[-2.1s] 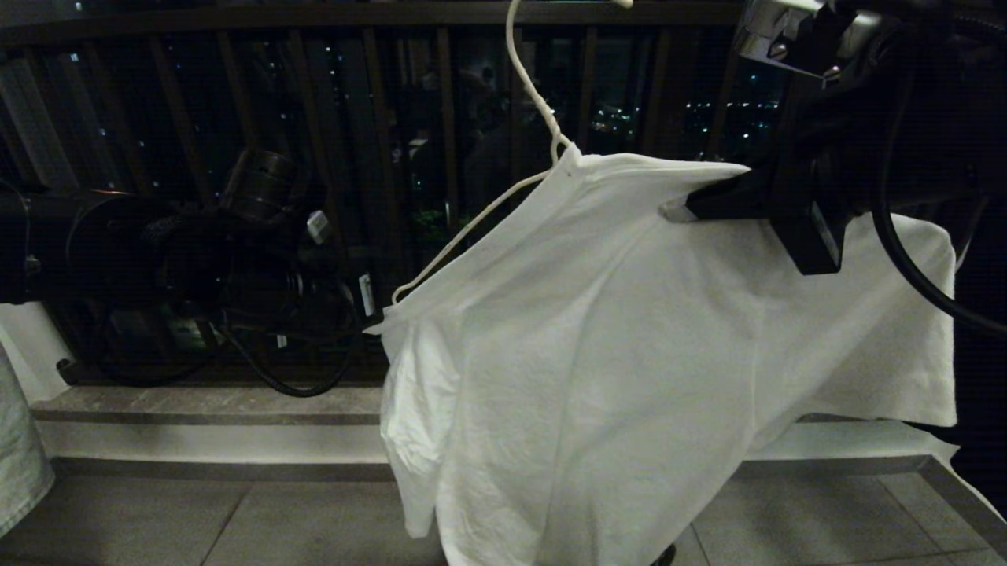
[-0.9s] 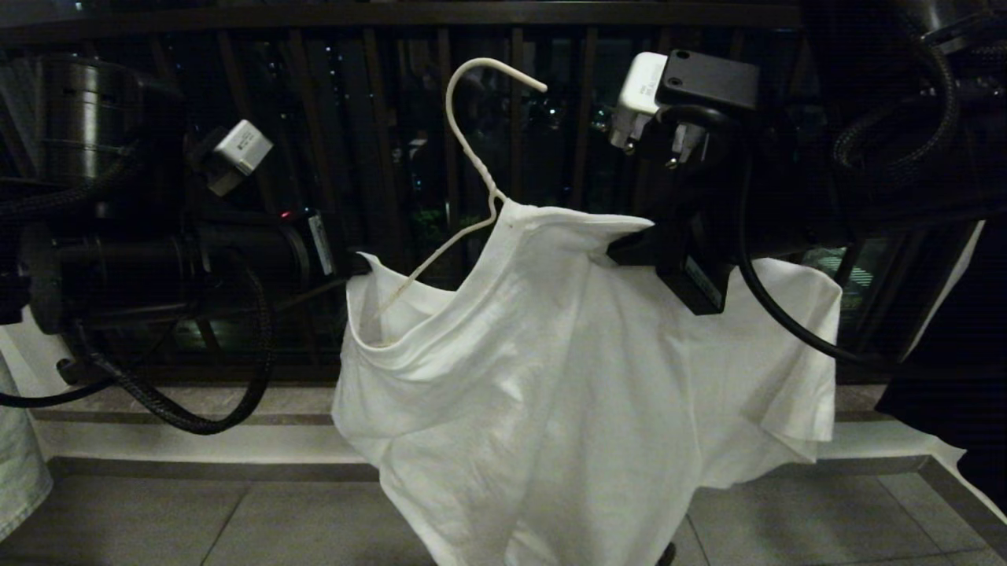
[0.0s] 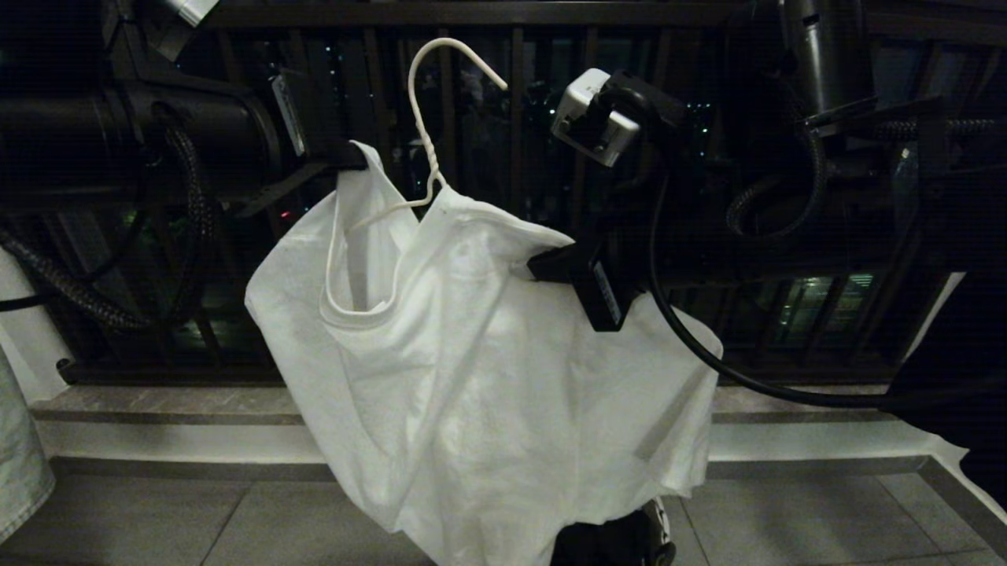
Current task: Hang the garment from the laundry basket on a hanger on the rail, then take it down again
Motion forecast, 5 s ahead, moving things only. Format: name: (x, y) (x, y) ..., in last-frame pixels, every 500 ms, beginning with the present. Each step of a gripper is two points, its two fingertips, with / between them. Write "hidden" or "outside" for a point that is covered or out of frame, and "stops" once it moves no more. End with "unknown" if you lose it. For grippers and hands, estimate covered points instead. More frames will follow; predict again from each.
white T-shirt: (480, 365) (484, 365) (494, 380) (503, 397) (503, 402) (500, 406) (500, 406) (497, 406) (502, 403) (499, 413) (506, 424)
cream wire hanger: (437, 226) (443, 222) (456, 244) (469, 268) (463, 279) (456, 283) (455, 285) (449, 292) stops
robot's left gripper: (368, 157)/(371, 156) (409, 143)/(412, 141) (415, 166)/(418, 165) (426, 168)/(429, 167) (438, 176)/(440, 175) (437, 176)/(440, 174) (438, 175)/(441, 173) (441, 160)/(444, 158) (432, 179)/(467, 153) (413, 203)/(475, 159) (393, 209)/(466, 161)
robot's right gripper: (522, 263)/(526, 258) (518, 260)/(522, 256) (530, 287)/(535, 282) (546, 317)/(550, 313) (532, 328)/(536, 323) (527, 332)/(532, 327) (523, 338)/(528, 332) (515, 350)/(519, 344) (516, 347)/(520, 341) (524, 336)/(529, 331) (529, 328)/(534, 323)

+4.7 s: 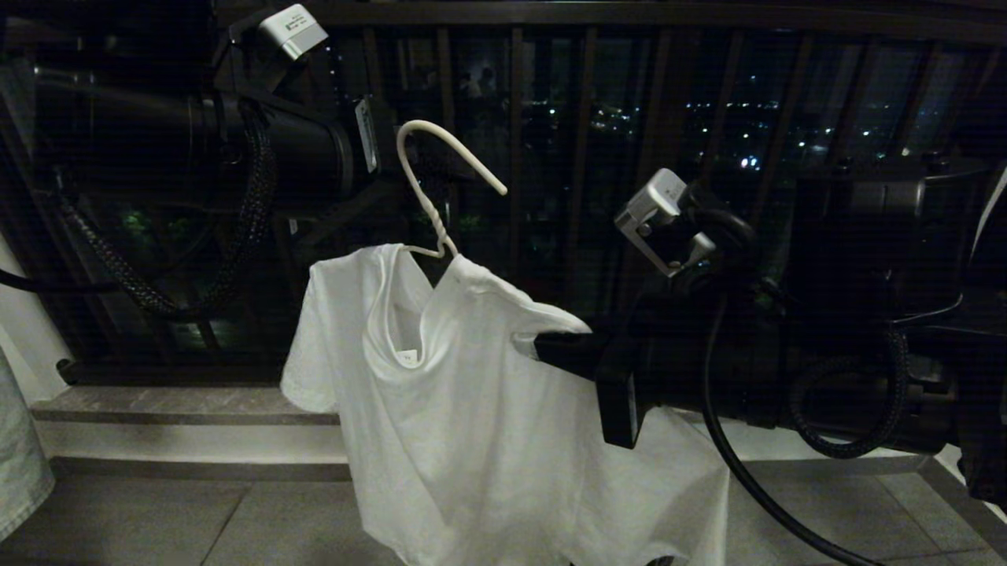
white T-shirt: (496, 421) (515, 427) (511, 431) (511, 416) (514, 406) (516, 396) (520, 396) stops
cream wire hanger: (447, 291) (459, 297) (452, 294) (453, 272) (456, 251) (459, 231) stops
robot's left gripper: (406, 217)/(475, 173) (348, 181)/(418, 125) (303, 162)/(372, 102) (307, 154)/(348, 117) (310, 162)/(312, 161) (275, 223)/(276, 224) (281, 219)/(286, 235) (326, 200)/(335, 245) (368, 203)/(377, 259) (400, 213)/(409, 271) (412, 221)/(420, 272)
robot's right gripper: (525, 335)/(529, 330) (533, 324)/(537, 320) (531, 325)/(535, 321) (535, 303)/(538, 300) (545, 291)/(548, 288) (548, 256)/(551, 255) stops

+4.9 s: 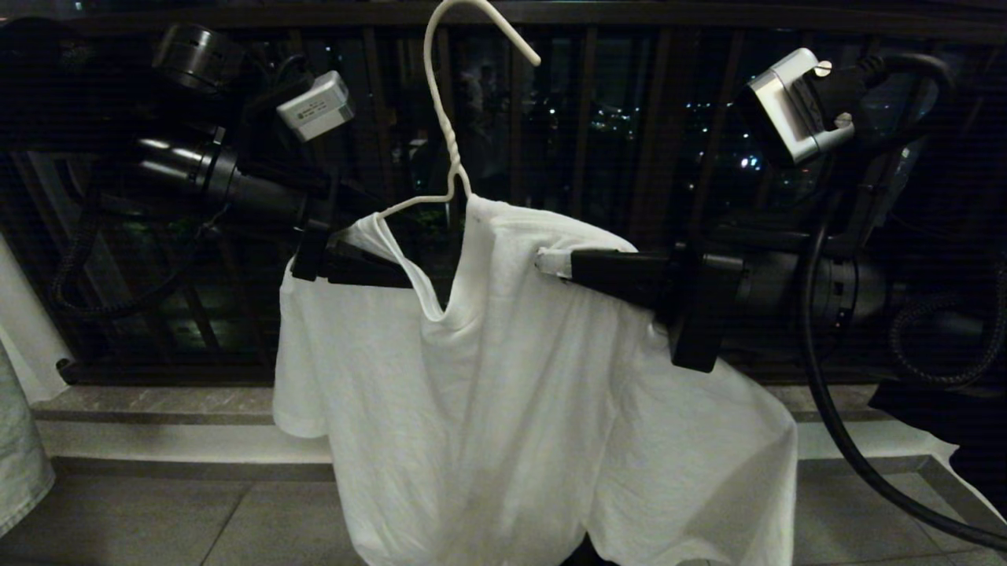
white T-shirt: (524, 398) (531, 396) (529, 395) (527, 389) (501, 372) (475, 355) (442, 346) (389, 360) (337, 371) (308, 374) (312, 374)
cream wire hanger: (459, 237) (467, 234) (474, 232) (478, 225) (472, 205) (467, 185) (451, 173) (407, 186) (364, 199) (341, 208) (346, 207)
robot's left gripper: (411, 219)/(420, 275) (415, 236)/(418, 254) (416, 240)/(417, 248) (420, 227)/(421, 234) (413, 220)/(415, 226) (401, 202)/(403, 206) (385, 205)/(387, 209) (345, 220)/(346, 222) (300, 261)/(301, 261) stops
robot's right gripper: (548, 256)/(551, 254) (549, 255)/(551, 253) (549, 253)/(551, 252) (542, 258)/(567, 239) (600, 187)/(637, 178) (647, 162)/(684, 157) (654, 167)/(681, 166) (667, 197)/(668, 197) (721, 269)/(723, 269) (717, 279)/(718, 279) (726, 276)/(727, 276)

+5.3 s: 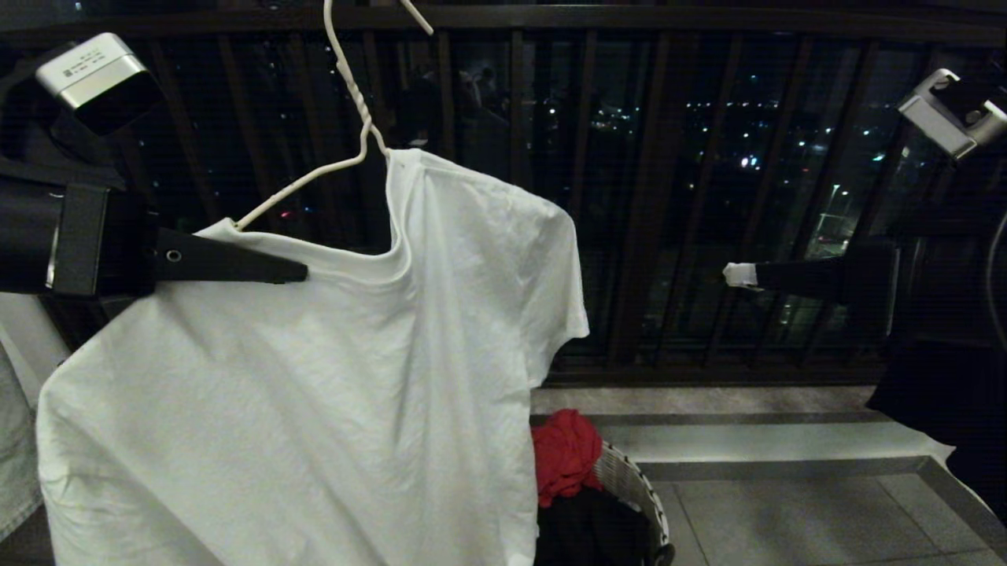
white T-shirt: (312, 374) (292, 380) (302, 378) (313, 376) (324, 374) (334, 372) (336, 378) (354, 356) (373, 339) (399, 342) (425, 346)
cream wire hanger: (346, 206) (342, 210) (340, 209) (339, 206) (337, 203) (331, 201) (351, 209) (384, 173) (416, 142) (442, 150) (469, 157)
robot's left gripper: (294, 264)/(294, 264) (291, 269)/(291, 269) (294, 275)/(293, 275) (301, 281)/(298, 282) (270, 284)/(263, 286) (255, 285)/(247, 288) (292, 299)/(288, 302) (336, 240)/(335, 239) (388, 204)/(392, 202) (433, 205)/(438, 204) (447, 206)/(453, 205)
robot's right gripper: (734, 273)/(735, 273) (762, 260)/(763, 260) (768, 257)/(769, 257) (769, 255)/(770, 255) (769, 255)/(770, 254) (774, 255)/(775, 255) (792, 234)/(793, 233) (801, 208)/(802, 208) stops

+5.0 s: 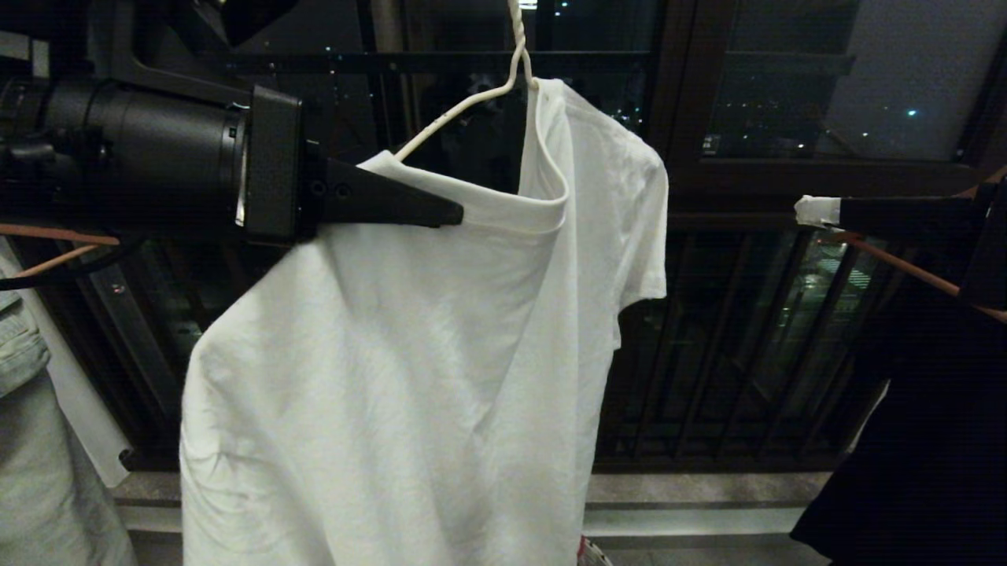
white T-shirt: (425, 346) (453, 354) (481, 363) (500, 370) (484, 372) (476, 374) (493, 375) (510, 377) (533, 377) (572, 377) (609, 382)
cream wire hanger: (469, 157) (491, 174) (513, 191) (530, 205) (524, 208) (518, 212) (527, 216) (536, 220) (550, 224) (575, 225) (598, 226)
robot's left gripper: (447, 206)/(453, 205) (459, 222)/(465, 221) (449, 223)/(484, 220) (397, 180)/(447, 145) (306, 210)/(316, 202) (358, 263)/(360, 262) (440, 343)/(443, 343) (470, 382)/(474, 383) (502, 413)/(505, 415) (570, 395)/(574, 397) (633, 339)/(637, 341)
robot's right gripper: (805, 210)/(806, 210) (802, 216)/(803, 216) (811, 211)/(812, 211) (822, 204)/(823, 204) (823, 200)/(824, 200) (817, 199)/(818, 200) (817, 198)/(818, 198) (819, 196)/(820, 196) (821, 194)/(821, 195) stops

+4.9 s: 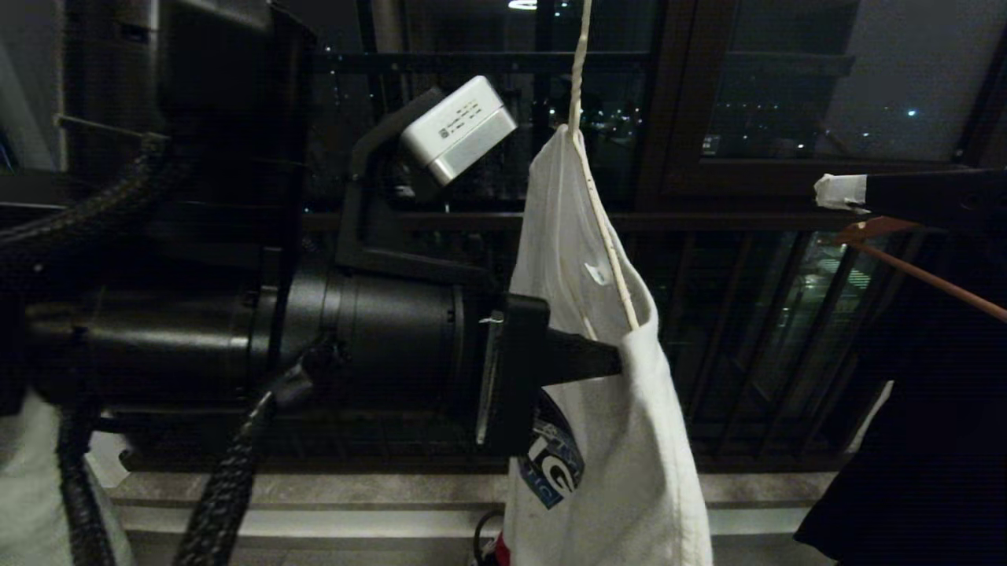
white T-shirt: (601, 377) (630, 393) (632, 391) (632, 380) (625, 378) (626, 378) (634, 379) stops
cream wire hanger: (593, 226) (609, 224) (610, 218) (607, 205) (607, 206) (609, 209) (613, 213) (616, 216) (615, 219) stops
robot's left gripper: (619, 349)/(623, 351) (659, 319)/(663, 319) (628, 308)/(632, 308) (572, 252)/(577, 252) (441, 263)/(444, 264) (337, 271)/(340, 271) (354, 258)/(359, 258) (348, 254)/(371, 264) (385, 248)/(397, 262) (443, 339)/(475, 350) (497, 369)/(553, 392)
robot's right gripper: (824, 190)/(825, 190) (833, 185)/(834, 185) (843, 179)/(843, 180) stops

